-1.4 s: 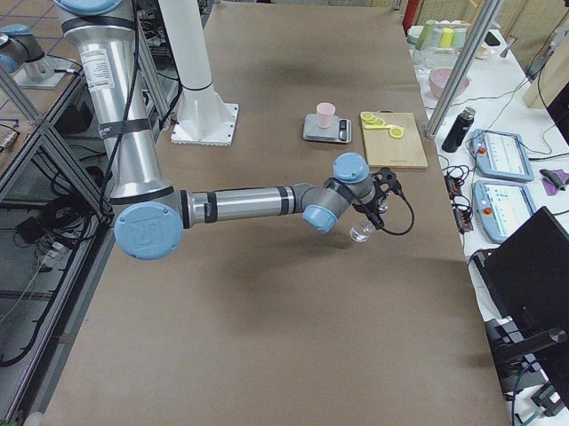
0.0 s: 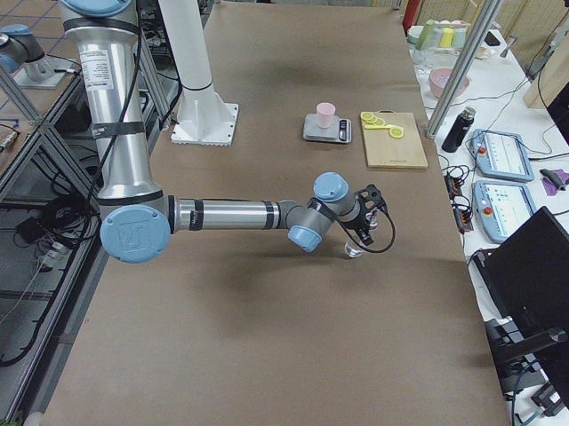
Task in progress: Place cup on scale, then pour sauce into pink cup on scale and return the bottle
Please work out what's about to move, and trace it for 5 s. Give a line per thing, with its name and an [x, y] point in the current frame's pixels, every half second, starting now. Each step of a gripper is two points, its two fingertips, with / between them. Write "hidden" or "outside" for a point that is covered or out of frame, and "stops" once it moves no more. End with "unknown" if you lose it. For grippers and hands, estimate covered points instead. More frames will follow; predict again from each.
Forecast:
robot's right gripper: [361, 226]/[370, 241] [361, 224]/[370, 239] [362, 223]/[370, 237] [361, 223]/[370, 237] [360, 220]/[371, 238] [358, 220]/[371, 240] [350, 226]/[363, 248] [335, 232]/[346, 255] [322, 236]/[333, 262] [337, 247]/[344, 277] [363, 248]/[370, 280]

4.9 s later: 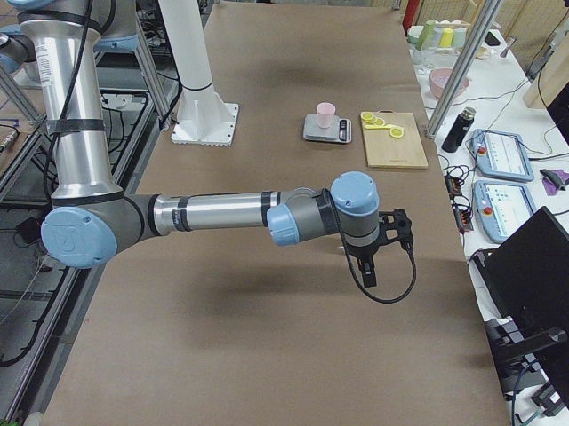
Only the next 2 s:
robot's right gripper: [360, 249]/[367, 281] [365, 250]/[371, 281] [351, 255]/[355, 287] [336, 259]/[339, 291] [337, 255]/[340, 288]

